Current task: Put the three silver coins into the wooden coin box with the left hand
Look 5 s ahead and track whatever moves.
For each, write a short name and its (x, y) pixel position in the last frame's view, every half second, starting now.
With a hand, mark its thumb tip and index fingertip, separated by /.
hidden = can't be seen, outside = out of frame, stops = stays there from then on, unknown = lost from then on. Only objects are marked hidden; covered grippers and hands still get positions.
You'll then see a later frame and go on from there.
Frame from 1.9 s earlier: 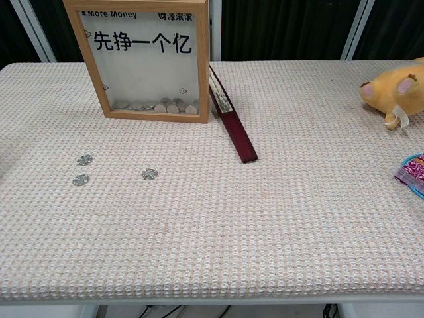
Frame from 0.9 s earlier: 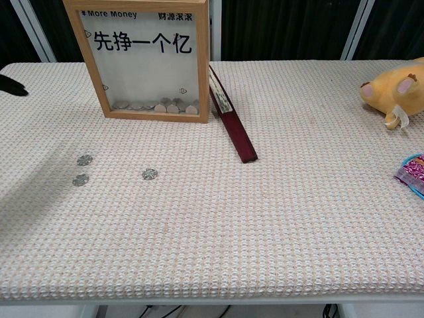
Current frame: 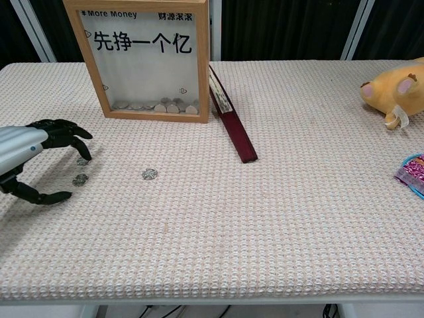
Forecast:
silver coin: (81, 180) (81, 180) (81, 180) (82, 180) (82, 181) (82, 180) (83, 177) (83, 172) (82, 169) (55, 119) hidden
left robot hand: (71, 194)/(90, 160) (74, 193)/(83, 172) (72, 190)/(79, 176) (74, 190)/(83, 177) (77, 188)/(87, 179) (81, 186)/(90, 176) (85, 181)/(90, 169) (84, 173)/(85, 167) (83, 170)/(83, 166) (54, 121)/(54, 116) outside

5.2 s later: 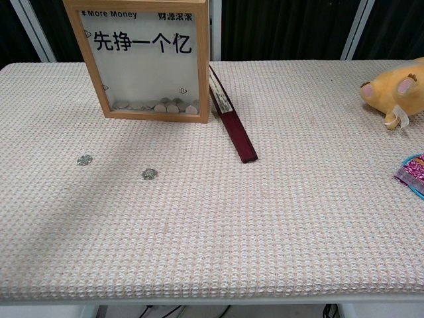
left robot hand: outside outside outside outside (134, 0)/(135, 0) outside (67, 108)/(90, 57) (75, 168)/(91, 132) (82, 173)/(89, 153) (80, 168)/(87, 158) (80, 166)/(87, 159)

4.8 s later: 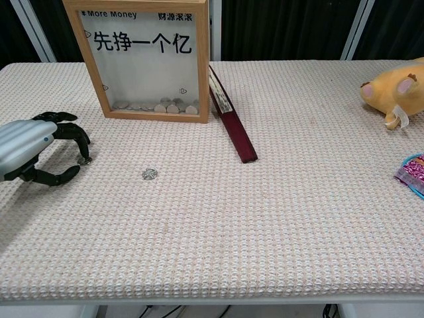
silver coin: (85, 160) (85, 160) (85, 160) (85, 159) (86, 158) (86, 157) (86, 156) (85, 155) (73, 145) (45, 123) hidden
left robot hand: (79, 167)/(86, 158) (81, 166)/(87, 159) (83, 165)/(90, 159) (84, 162)/(91, 156) (85, 161)/(89, 151) (85, 159)/(88, 151) (85, 157)/(85, 152) (85, 156)/(84, 153) (70, 146)/(69, 142) (41, 124)/(39, 120) outside

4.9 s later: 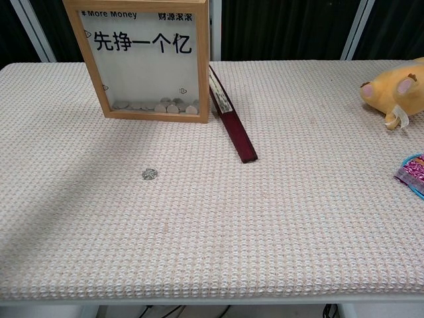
left robot hand: outside outside outside (136, 0)/(137, 0) outside (119, 75)/(142, 24) (119, 169)/(147, 122) (127, 191)/(148, 156) (137, 188)/(153, 168) stops

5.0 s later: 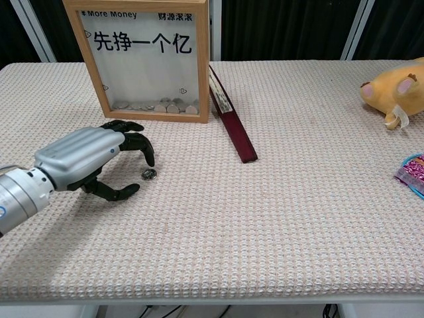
silver coin: (150, 174) (149, 174) (150, 175) (150, 176) (151, 175) (151, 174) (151, 174) (151, 171) (150, 169) (147, 160) (90, 81)
left robot hand: (139, 186)/(152, 166) (140, 184)/(152, 173) (144, 182)/(154, 175) (147, 178)/(154, 177) (149, 179)/(158, 169) (152, 179)/(160, 164) (152, 178)/(156, 165) (151, 174)/(154, 167) (149, 170)/(150, 166) (146, 161)/(147, 157) (85, 81)/(85, 77)

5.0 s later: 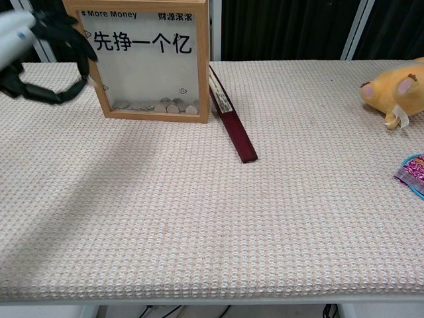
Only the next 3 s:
silver coin: (90, 81) hidden hidden hidden hidden (150, 97) (151, 103)
left robot hand: (85, 81)/(85, 77) outside outside outside (129, 0)/(131, 0) (131, 0)/(136, 0) (59, 1)/(78, 0)

